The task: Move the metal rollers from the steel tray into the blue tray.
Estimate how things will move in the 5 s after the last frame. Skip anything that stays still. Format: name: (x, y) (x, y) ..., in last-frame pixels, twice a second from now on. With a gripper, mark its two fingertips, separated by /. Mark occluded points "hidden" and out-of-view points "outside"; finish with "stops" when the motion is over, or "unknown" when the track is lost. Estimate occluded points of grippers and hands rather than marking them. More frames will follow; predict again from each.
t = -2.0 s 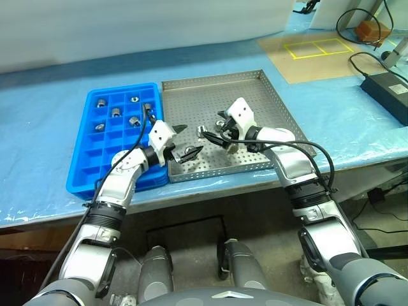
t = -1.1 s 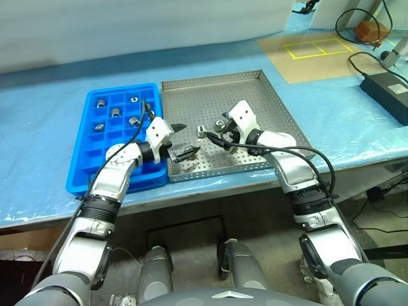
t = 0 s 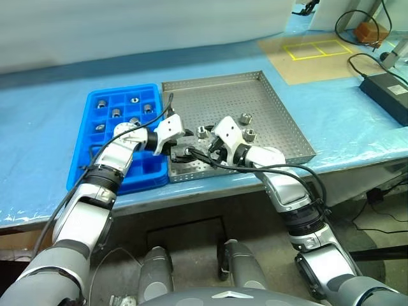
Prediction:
metal roller: (190, 153) (186, 152) (183, 150) (131, 132) (100, 145) (105, 156) hidden (89, 166) (74, 176) (66, 182) hidden
metal roller: (202, 132) (199, 132) (195, 133) (204, 133) hidden hidden hidden (197, 133) (186, 135) (181, 134) (159, 130)
metal roller: hidden hidden (212, 127) hidden (233, 129) (232, 129) (231, 129) (215, 127) (203, 126) (198, 126) hidden
metal roller: hidden hidden hidden hidden hidden hidden hidden (228, 147) (216, 146) (210, 145) hidden
metal roller: (250, 135) hidden hidden (252, 136) (261, 138) (262, 138) (259, 138) hidden (229, 132) (225, 131) (234, 133)
metal roller: (245, 119) hidden hidden (250, 120) (257, 122) (258, 122) (256, 122) hidden (224, 117) (220, 116) (230, 117)
left gripper: (194, 134)/(195, 157) (194, 137)/(194, 155) (194, 140)/(194, 153) (131, 120)/(143, 127) (97, 137)/(109, 135) (91, 138)/(114, 135) (126, 117)/(156, 119) (185, 117)/(203, 130) (184, 126)/(203, 135) (183, 126)/(195, 132) (160, 122)/(172, 125)
right gripper: (203, 128)/(188, 150) (208, 124)/(189, 145) (212, 121)/(191, 141) (193, 118)/(176, 141) (179, 123)/(166, 148) (175, 125)/(163, 150) (185, 119)/(170, 143) (221, 117)/(201, 135) (234, 119)/(212, 136) (236, 119)/(213, 136) (218, 119)/(198, 137)

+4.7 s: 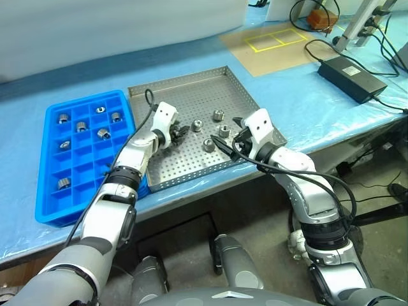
metal roller: (64, 184) hidden hidden hidden hidden (103, 157) (88, 167) (72, 178) (57, 189) hidden hidden
metal roller: (176, 130) (147, 130) (132, 130) (127, 130) (124, 131) hidden hidden hidden (77, 162) hidden hidden
metal roller: (197, 126) hidden hidden hidden hidden hidden hidden hidden (187, 124) (165, 128) (135, 141)
metal roller: (224, 131) (241, 134) (251, 136) (256, 137) (259, 138) (258, 138) (244, 135) (231, 133) (217, 130) (238, 133) (262, 138)
metal roller: (218, 115) (237, 118) (248, 120) (254, 121) (257, 122) (256, 122) (240, 119) (225, 117) (210, 115) (232, 118) (258, 122)
left gripper: (178, 122)/(189, 127) (147, 122)/(160, 123) (130, 122)/(143, 122) (123, 123)/(136, 122) (126, 121)/(143, 120) (146, 113)/(171, 117) (163, 112)/(185, 116) (174, 117)/(191, 120) (185, 121)/(197, 125) (165, 123)/(177, 128) (135, 134)/(150, 141)
right gripper: (232, 119)/(210, 135) (208, 119)/(190, 138) (196, 119)/(180, 140) (193, 120)/(177, 142) (193, 120)/(177, 142) (198, 119)/(181, 140) (217, 120)/(197, 139) (232, 123)/(211, 140) (248, 125)/(225, 140) (219, 126)/(200, 145) (184, 128)/(171, 152)

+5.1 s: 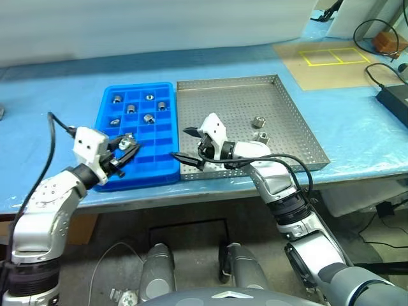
metal roller: hidden (105, 156) hidden hidden hidden (95, 158) (96, 160) (96, 161) (96, 161) (96, 161) hidden
metal roller: (129, 136) (126, 137) (126, 137) (123, 139) (120, 140) (116, 143) stops
metal roller: (126, 143) (110, 163) (124, 167) hidden hidden hidden hidden hidden hidden hidden hidden
metal roller: hidden hidden hidden hidden hidden (236, 150) (237, 149) (238, 147) (235, 147) (230, 147) (215, 135)
metal roller: (263, 138) (260, 138) (260, 138) hidden hidden hidden hidden (249, 137) hidden hidden hidden
metal roller: (259, 122) (256, 122) (257, 122) (254, 122) (251, 122) (245, 122) hidden hidden hidden hidden hidden
left gripper: (126, 136)/(140, 145) (109, 156)/(124, 166) (112, 149)/(135, 164) (136, 140)/(157, 156) (160, 131)/(178, 149) (177, 122)/(194, 141) (178, 121)/(196, 139) (177, 122)/(195, 139) (177, 122)/(195, 139) (176, 122)/(194, 139) (162, 120)/(180, 138)
right gripper: (183, 130)/(170, 154) (180, 132)/(168, 156) (184, 133)/(171, 156) (204, 136)/(189, 154) (223, 139)/(208, 153) (235, 143)/(219, 154) (231, 136)/(223, 146) (229, 130)/(226, 142) (233, 137)/(228, 149) (231, 140)/(226, 151) (217, 130)/(212, 142)

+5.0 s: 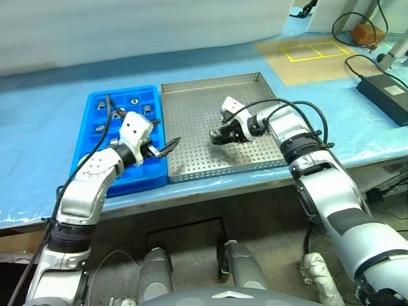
metal roller: hidden (108, 154) (115, 150) (119, 148) (113, 152) (104, 157) hidden hidden hidden (100, 156) (110, 152)
metal roller: (115, 142) (128, 136) (135, 133) (140, 132) hidden (120, 140) (120, 138) hidden (118, 140) hidden hidden
metal roller: hidden (126, 166) (133, 163) (137, 161) hidden hidden (120, 170) hidden hidden (122, 170) (130, 165)
metal roller: (215, 135) (171, 110) (157, 128) (155, 140) (151, 148) hidden (140, 154) (140, 154) hidden (141, 154) (150, 150)
metal roller: hidden hidden (272, 142) (274, 142) (268, 140) (258, 136) (255, 132) (256, 130) (253, 128) (207, 120) (170, 127)
metal roller: hidden hidden (270, 125) (271, 125) hidden (249, 119) (247, 119) (245, 119) (245, 119) hidden hidden
left gripper: (162, 120)/(180, 138) (112, 142)/(135, 155) (99, 157)/(125, 169) (103, 157)/(129, 169) (139, 139)/(160, 154) (170, 127)/(187, 143) (174, 115)/(191, 132) (173, 110)/(191, 128) (173, 114)/(190, 131) (153, 121)/(171, 140) (119, 133)/(142, 149)
right gripper: (217, 130)/(212, 142) (173, 106)/(167, 117) (158, 122)/(154, 135) (154, 131)/(149, 146) (194, 120)/(184, 135) (235, 115)/(222, 129) (247, 116)/(235, 130) (252, 116)/(244, 129) (250, 118)/(244, 129) (207, 113)/(197, 124) (172, 121)/(162, 134)

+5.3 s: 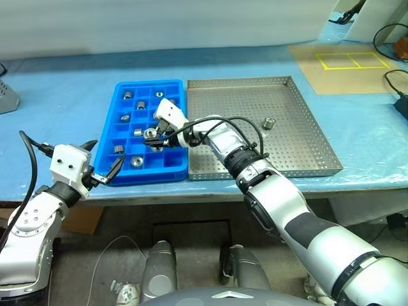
metal roller: (138, 133) (140, 132) (139, 132) (138, 132) (134, 134) (115, 141) (116, 140) hidden (130, 134) (139, 131) (139, 132)
metal roller: (150, 134) (164, 130) (171, 129) (172, 127) (168, 129) (150, 132) (152, 132) (155, 131) (164, 129) (172, 128) (172, 128)
metal roller: (268, 124) (270, 124) (269, 124) (268, 124) hidden (243, 118) (244, 117) (216, 107) (173, 115) (167, 146) (173, 159)
left gripper: (98, 140)/(124, 155) (96, 141)/(124, 154) (99, 139)/(126, 153) (108, 136)/(133, 151) (138, 123)/(158, 142) (164, 119)/(182, 135) (156, 124)/(174, 139) (139, 129)/(158, 144) (113, 133)/(136, 148) (112, 133)/(135, 148) (137, 126)/(159, 140)
right gripper: (154, 128)/(144, 142) (168, 124)/(158, 136) (172, 121)/(165, 132) (177, 112)/(171, 122) (209, 95)/(204, 105) (247, 99)/(243, 107) (247, 112)/(237, 116) (220, 102)/(210, 110) (179, 111)/(171, 121) (174, 126)/(169, 141) (186, 105)/(176, 123)

